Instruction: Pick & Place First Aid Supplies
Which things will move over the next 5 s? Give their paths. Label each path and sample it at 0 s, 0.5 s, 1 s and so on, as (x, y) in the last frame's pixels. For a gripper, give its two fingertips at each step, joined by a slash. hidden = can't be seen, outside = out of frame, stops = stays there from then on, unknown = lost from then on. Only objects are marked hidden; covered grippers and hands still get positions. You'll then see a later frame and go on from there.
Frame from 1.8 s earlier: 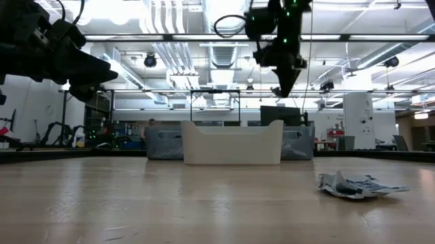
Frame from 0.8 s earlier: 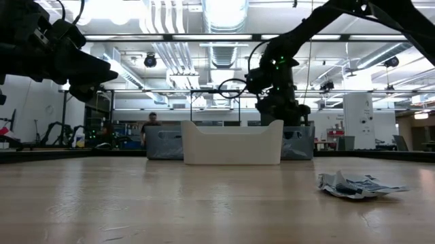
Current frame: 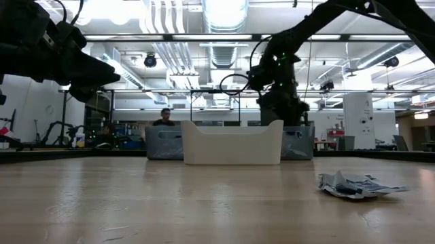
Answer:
white printed first aid packet: (369, 186) (369, 186) (369, 186) (369, 186) (369, 186) (371, 182) (372, 178) (370, 172) (400, 183) stops
white printed first aid packet: (349, 185) (349, 185) (349, 185) (349, 185) (349, 185) (350, 184) (351, 184) (349, 180) (358, 181) stops
robot's right gripper: (288, 135)/(290, 136) (304, 83)/(309, 86) (322, 32)/(323, 39) (329, 27)/(325, 40) (357, 110)/(343, 118) (364, 157)/(348, 158) (376, 181)/(359, 178) (381, 187)/(371, 185) (412, 157)/(400, 156) (420, 169)/(401, 167) (431, 183)/(408, 179)

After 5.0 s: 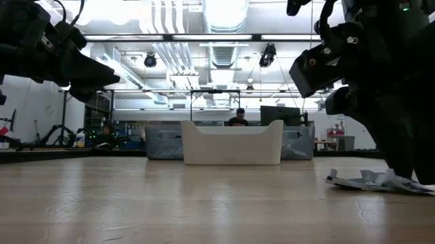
white printed first aid packet: (400, 183) (400, 183) (402, 184) (406, 184) (418, 147) (316, 63) (285, 65) (279, 91) (279, 116) (280, 129) hidden
robot's right gripper: (431, 183)/(408, 179) (430, 171)/(408, 169) (409, 194)/(393, 188) (403, 188)/(400, 187) outside (318, 62)/(318, 62) (279, 63)/(279, 63) (282, 93)/(282, 93) (275, 117)/(275, 117) (279, 134)/(279, 134) (280, 135)/(280, 135)

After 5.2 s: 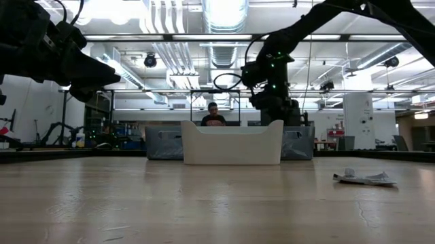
white printed first aid packet: (364, 179) (364, 179) (364, 179) (364, 179) (364, 179) (364, 179) (364, 179) (364, 179) (366, 179) (375, 178) (393, 171)
robot's right gripper: (279, 134)/(281, 134) (287, 104)/(292, 105) (288, 62)/(291, 66) (342, 57)/(342, 61) (352, 84)/(354, 91) (363, 127)/(370, 130) (369, 135)/(381, 139) (375, 153)/(388, 156) (382, 174)/(395, 175) (393, 190)/(402, 189) (409, 186)/(409, 186)

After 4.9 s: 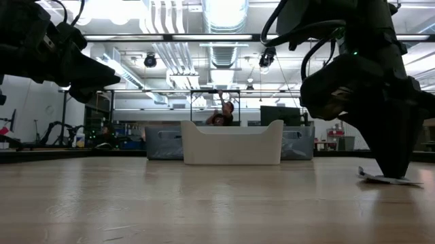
white printed first aid packet: (387, 178) (409, 151) (284, 103) (262, 97) (271, 111) (280, 128) (285, 140) hidden hidden hidden hidden
robot's right gripper: (402, 190)/(402, 190) (411, 148)/(411, 148) (278, 97)/(278, 97) (264, 94)/(264, 94) (284, 106)/(284, 106) (288, 130)/(288, 130) (285, 139)/(285, 139) (286, 134)/(288, 134) (292, 110)/(296, 110) (288, 85)/(291, 86) (319, 79)/(321, 82)

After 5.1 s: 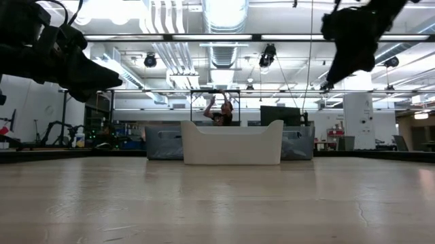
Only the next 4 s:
robot's right gripper: (327, 81)/(329, 84) (351, 75)/(351, 78) (344, 67)/(344, 73) (339, 69)/(337, 72) (341, 63)/(338, 68) (338, 79)/(336, 82) stops

